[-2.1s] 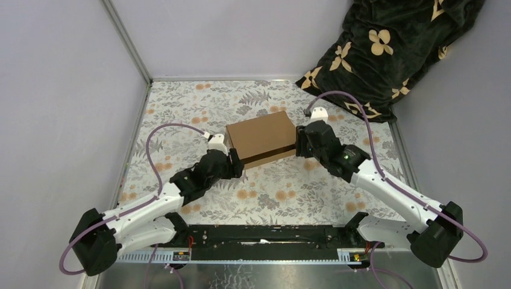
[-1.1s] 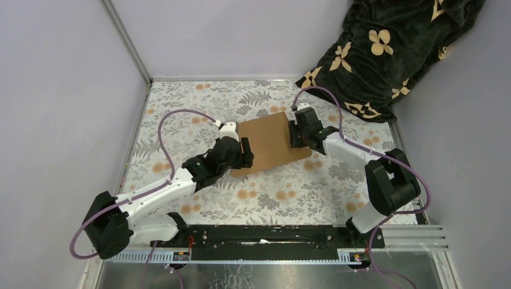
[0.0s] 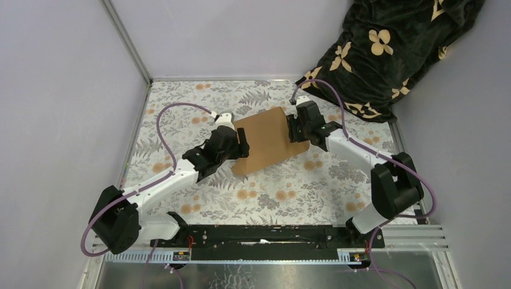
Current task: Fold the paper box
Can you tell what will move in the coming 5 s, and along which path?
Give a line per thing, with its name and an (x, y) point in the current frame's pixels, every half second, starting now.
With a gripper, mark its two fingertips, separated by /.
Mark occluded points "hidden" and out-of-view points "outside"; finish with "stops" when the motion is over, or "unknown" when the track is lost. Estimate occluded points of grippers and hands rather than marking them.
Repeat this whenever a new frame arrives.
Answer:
robot's left gripper: (233, 147)/(248, 146) (235, 153)/(246, 152) (228, 143)/(240, 141) (218, 138)/(238, 136) (225, 152)/(243, 150) (229, 157)/(247, 155) (229, 148)/(246, 144) (223, 144)/(240, 139) (233, 145)/(247, 140) stops
robot's right gripper: (290, 135)/(299, 133) (291, 133)/(298, 131) (298, 146)/(307, 144) (297, 142)/(318, 140) (301, 154)/(321, 155) (300, 152)/(320, 156) (300, 134)/(317, 140) (297, 134)/(313, 140) (293, 133)/(307, 139) (294, 143)/(308, 149) (294, 142)/(308, 148)

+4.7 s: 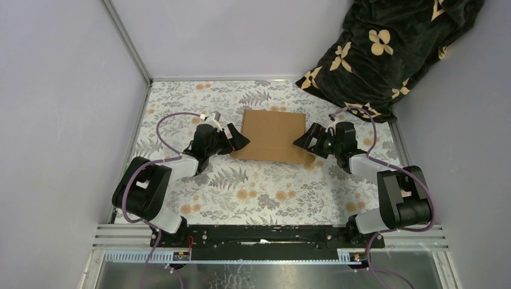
robot's left gripper: (235, 144)/(249, 139) (236, 145)/(250, 141) (238, 145)/(251, 141) (239, 146)/(251, 143) (238, 146)/(251, 143) (238, 147)/(251, 144) (237, 150)/(250, 147) stops

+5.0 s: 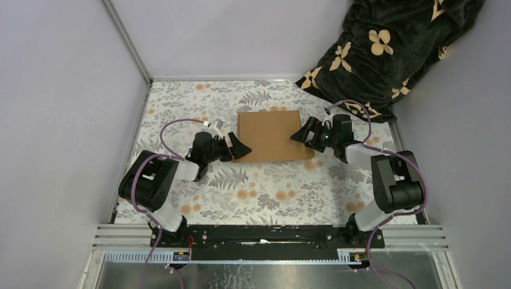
robot's left gripper: (239, 151)/(251, 148) (239, 149)/(251, 147) (239, 149)/(251, 146) (240, 149)/(252, 146) (240, 148)/(252, 145) (240, 146)/(252, 143) (240, 144)/(252, 141) (239, 142)/(251, 140) stops
robot's right gripper: (292, 137)/(304, 143) (293, 136)/(306, 143) (294, 135)/(307, 141) (293, 133)/(306, 139) (292, 133)/(305, 140) (292, 132)/(305, 139) (292, 130)/(305, 137) (293, 128)/(305, 134) stops

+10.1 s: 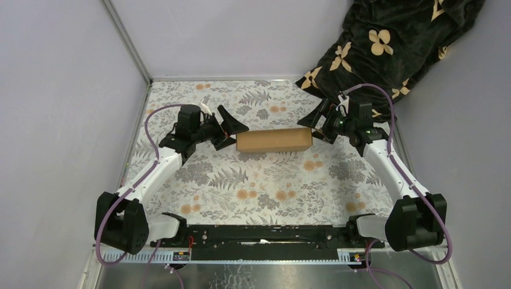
brown cardboard box: (274, 141) (273, 139) (273, 137) (273, 135) (272, 132) (270, 128) (268, 125) (266, 125) (264, 122) stops
robot's left gripper: (238, 140)/(249, 128) (238, 139)/(249, 127) (238, 136)/(248, 123) (238, 132)/(247, 119) (237, 129)/(246, 115) (235, 124)/(243, 110) (233, 121)/(239, 108) (231, 121)/(238, 107) (229, 118)/(235, 104) (229, 117)/(234, 103) (225, 115)/(229, 100)
robot's right gripper: (298, 122)/(310, 133) (297, 120)/(310, 131) (296, 121)/(309, 132) (296, 117)/(308, 129) (294, 113)/(307, 125) (293, 108)/(305, 120) (289, 104)/(301, 116) (288, 104)/(299, 116) (286, 101)/(298, 113) (287, 98)/(297, 111) (291, 94)/(301, 108)

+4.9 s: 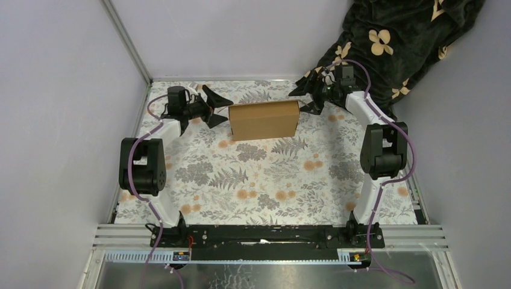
robot's left gripper: (227, 116)/(231, 101) (222, 114)/(226, 99) (215, 113)/(219, 98) (207, 107)/(214, 93) (204, 115)/(213, 104) (207, 122)/(216, 114) (215, 127)/(225, 119) (209, 106)/(222, 99) (213, 95)/(231, 93) (209, 92)/(231, 95) (203, 71)/(225, 71)
robot's right gripper: (290, 95)/(300, 109) (296, 94)/(305, 109) (307, 96)/(315, 111) (318, 103)/(330, 116) (325, 113)/(339, 124) (327, 111)/(341, 121) (330, 97)/(344, 110) (335, 82)/(351, 92) (313, 89)/(331, 91) (307, 94)/(324, 90) (307, 79)/(326, 84)

